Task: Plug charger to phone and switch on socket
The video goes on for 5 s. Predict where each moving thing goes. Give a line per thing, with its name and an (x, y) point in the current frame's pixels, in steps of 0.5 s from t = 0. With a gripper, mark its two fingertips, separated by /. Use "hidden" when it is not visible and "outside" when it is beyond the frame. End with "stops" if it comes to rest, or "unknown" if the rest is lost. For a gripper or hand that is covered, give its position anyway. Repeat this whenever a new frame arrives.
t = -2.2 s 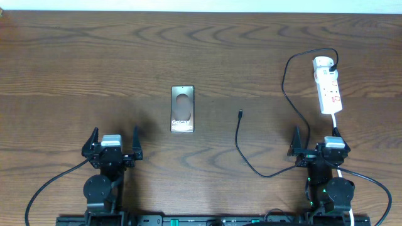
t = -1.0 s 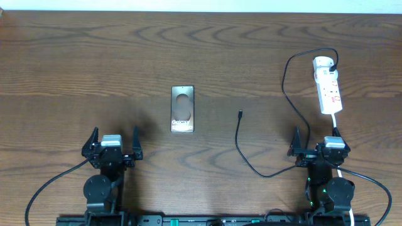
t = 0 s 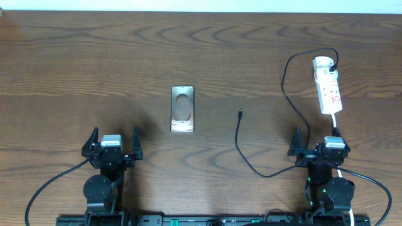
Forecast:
robot's left gripper: (99, 129)/(133, 128) (98, 129)/(133, 128) (97, 127)/(133, 127) (95, 125)/(131, 125) (98, 116)/(134, 118) (108, 95)/(143, 102) (120, 74)/(151, 77) (149, 71)/(178, 78) (157, 69)/(185, 77) (168, 67)/(196, 75) (174, 61)/(202, 66)

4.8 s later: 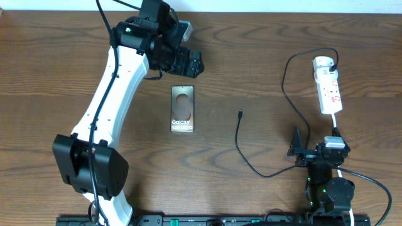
robot's left gripper: (174, 62)/(202, 68) (161, 60)/(191, 63) (157, 74)/(186, 77) (157, 90)/(185, 91) (163, 97)/(190, 101) (167, 106)/(193, 109) (173, 104)/(199, 107) stops

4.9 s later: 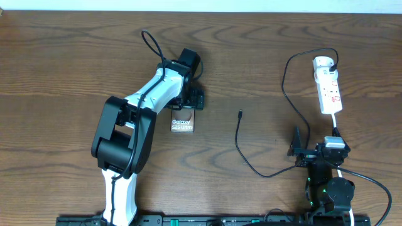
robot's left gripper: (171, 104)/(197, 107) (171, 104)/(197, 107) (171, 103)/(197, 106) (171, 103)/(197, 106) (172, 105)/(196, 107) (174, 105)/(194, 107) (174, 105)/(193, 106) (173, 105)/(192, 106) (173, 96)/(193, 98) (173, 99)/(193, 101) (173, 103)/(193, 104)

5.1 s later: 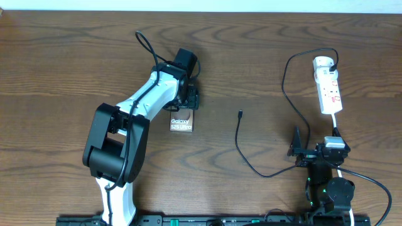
Galaxy smartphone: (182, 109) (181, 112) (180, 114) (180, 114) (180, 114) (179, 113) (179, 112) (179, 110) (180, 110) (185, 109) (193, 112)
robot's left gripper: (173, 103)/(193, 104) (173, 106)/(192, 108) (170, 109)/(192, 111) (168, 110)/(193, 112) (170, 110)/(191, 112) (171, 110)/(190, 112) (170, 109)/(190, 110) (170, 106)/(190, 107) (170, 106)/(191, 106) (176, 105)/(196, 100) (183, 112)/(201, 102)

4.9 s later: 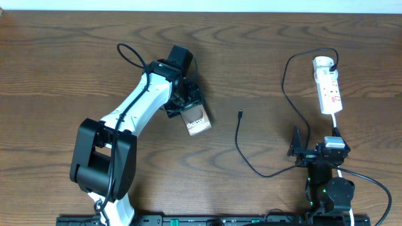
Galaxy smartphone: (191, 112) (199, 109) (201, 104) (202, 99) (189, 99) (185, 101) (182, 103) (172, 114) stops
robot's left gripper: (183, 111)/(201, 102) (192, 116)/(205, 98) (200, 110)/(206, 88) (203, 109)/(209, 86) (183, 109)/(189, 88) (177, 110)/(184, 90) (171, 110)/(179, 91) (160, 122)/(170, 105) stops
robot's right gripper: (296, 128)/(332, 129) (296, 128)/(332, 129) (296, 128)/(332, 129) (296, 128)/(332, 129) (296, 128)/(332, 129) (297, 127)/(333, 128) (285, 127)/(318, 125) (277, 128)/(308, 123) stops

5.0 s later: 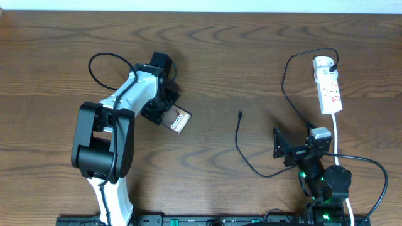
Galaxy smartphone: (171, 116) (173, 116) (174, 116) (179, 116) (181, 113) (183, 110) stops
robot's left gripper: (159, 121)/(171, 106) (161, 124)/(174, 108) (162, 121)/(174, 104) (169, 122)/(181, 105) (171, 119)/(182, 101) (174, 117)/(183, 98) (176, 117)/(185, 98) (177, 117)/(185, 98) (179, 117)/(187, 97) (178, 116)/(186, 97) (185, 103)/(185, 102)
robot's right gripper: (275, 129)/(305, 123) (275, 129)/(305, 123) (275, 129)/(305, 123) (271, 117)/(297, 113) (255, 93)/(269, 90) (226, 103)/(237, 107) (197, 99)/(209, 103) (191, 106)/(203, 109) (190, 108)/(197, 110) (186, 106)/(192, 108) (186, 110)/(186, 110)

